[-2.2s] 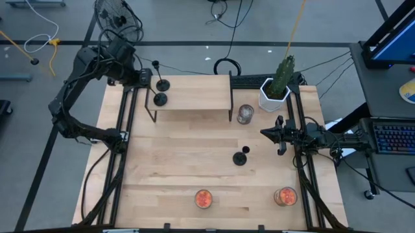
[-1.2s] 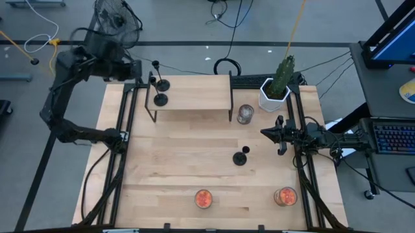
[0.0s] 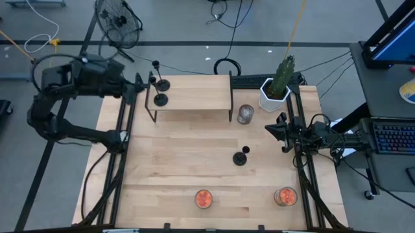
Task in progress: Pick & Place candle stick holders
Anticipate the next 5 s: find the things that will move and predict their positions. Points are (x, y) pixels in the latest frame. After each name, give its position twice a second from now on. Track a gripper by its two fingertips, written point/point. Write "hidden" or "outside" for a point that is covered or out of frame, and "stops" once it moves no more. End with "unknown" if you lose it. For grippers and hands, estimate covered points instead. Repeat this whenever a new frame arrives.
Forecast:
robot's left gripper: (145, 88)/(146, 89) (167, 120)/(168, 121) (165, 131)/(166, 133) (157, 131)/(157, 133) (150, 129)/(150, 131) stops
robot's right gripper: (265, 127)/(265, 127) (266, 127)/(265, 127) (264, 126)/(264, 125) (254, 130)/(254, 128) (246, 139)/(247, 138) (247, 146)/(248, 144) (247, 147)/(250, 144) (247, 149)/(251, 146) (247, 149)/(250, 146) (246, 151)/(250, 148) (245, 151)/(247, 149)

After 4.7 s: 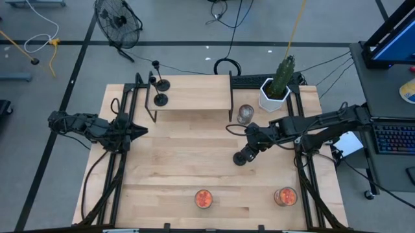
black candlestick holder: (241, 156) (239, 155) (232, 153) (224, 153) (217, 153) (216, 159) (214, 162) (213, 162) stops
robot's left gripper: (148, 130)/(149, 132) (148, 130)/(149, 132) (148, 130)/(149, 131) (155, 132)/(155, 134) (179, 143)/(179, 147) (199, 149)/(199, 157) (215, 154)/(216, 163) (225, 156)/(226, 164) (226, 155)/(227, 162) (228, 161)/(228, 162) (227, 161)/(227, 162)
robot's right gripper: (245, 151)/(248, 148) (246, 150)/(247, 150) (242, 152)/(242, 152) (230, 146)/(230, 146) (229, 146)/(229, 146) (226, 152)/(226, 151) (226, 155)/(226, 155) (226, 156)/(226, 156) stops

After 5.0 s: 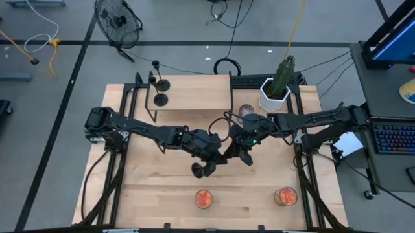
black candlestick holder: (210, 164) (207, 163) (204, 162) (198, 157) (200, 140) (202, 116) (198, 91) (193, 85) (184, 83) (182, 82) (181, 79)
robot's left gripper: (227, 161)/(227, 162) (225, 160)/(225, 161) (218, 158)/(219, 159) (213, 152)/(213, 153) (212, 132)/(213, 133) (212, 104)/(213, 105) (203, 77)/(204, 77) (193, 72)/(194, 72) (181, 71)/(182, 71) (177, 67)/(178, 67) (176, 66)/(177, 66)
robot's right gripper: (225, 158)/(225, 156) (225, 159)/(224, 153) (226, 161)/(225, 155) (236, 162)/(237, 156) (245, 156)/(244, 155) (255, 139)/(255, 139) (260, 139)/(260, 139) (260, 140)/(260, 140) stops

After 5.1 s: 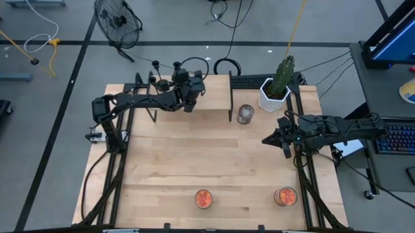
robot's left gripper: (176, 66)/(177, 66) (174, 67)/(175, 67) (173, 67)/(177, 66) (174, 66)/(178, 66) (176, 68)/(180, 67) (176, 68)/(180, 68) (177, 69)/(181, 69) (177, 69)/(181, 69) (176, 70)/(182, 70) stops

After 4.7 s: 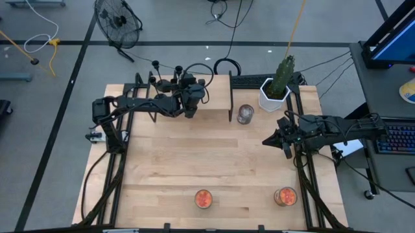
robot's left gripper: (175, 70)/(184, 70) (177, 71)/(185, 72) (177, 71)/(185, 72) (176, 70)/(183, 72) (173, 69)/(181, 72) (169, 66)/(178, 69) (163, 58)/(174, 60) (160, 68)/(172, 72) (148, 87)/(155, 94) (159, 99)/(163, 110) (159, 90)/(165, 99)

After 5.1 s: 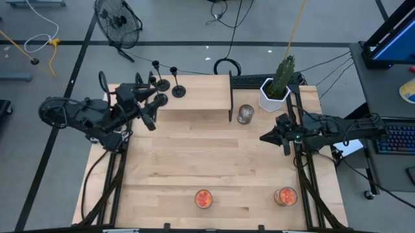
robot's left gripper: (159, 88)/(165, 96) (161, 90)/(166, 97) (147, 81)/(155, 86) (156, 95)/(163, 100) (169, 117)/(174, 122) (168, 123)/(172, 130) (157, 119)/(160, 126) (151, 115)/(155, 120) (150, 117)/(153, 122) (146, 115)/(149, 120) (147, 114)/(149, 120)

